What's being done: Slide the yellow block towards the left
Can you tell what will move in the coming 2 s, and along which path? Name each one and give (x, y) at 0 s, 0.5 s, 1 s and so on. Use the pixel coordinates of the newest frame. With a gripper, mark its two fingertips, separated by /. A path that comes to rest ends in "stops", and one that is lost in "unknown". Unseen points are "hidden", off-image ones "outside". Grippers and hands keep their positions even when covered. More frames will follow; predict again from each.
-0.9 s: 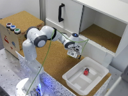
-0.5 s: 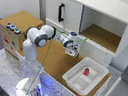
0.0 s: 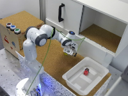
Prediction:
yellow block: (66, 53) (64, 52) (62, 52) (60, 51) (59, 50)
gripper: (69, 52)/(69, 52) (67, 51)/(67, 51) (64, 50)/(64, 50) (63, 50)/(63, 50) (60, 49)/(60, 49)

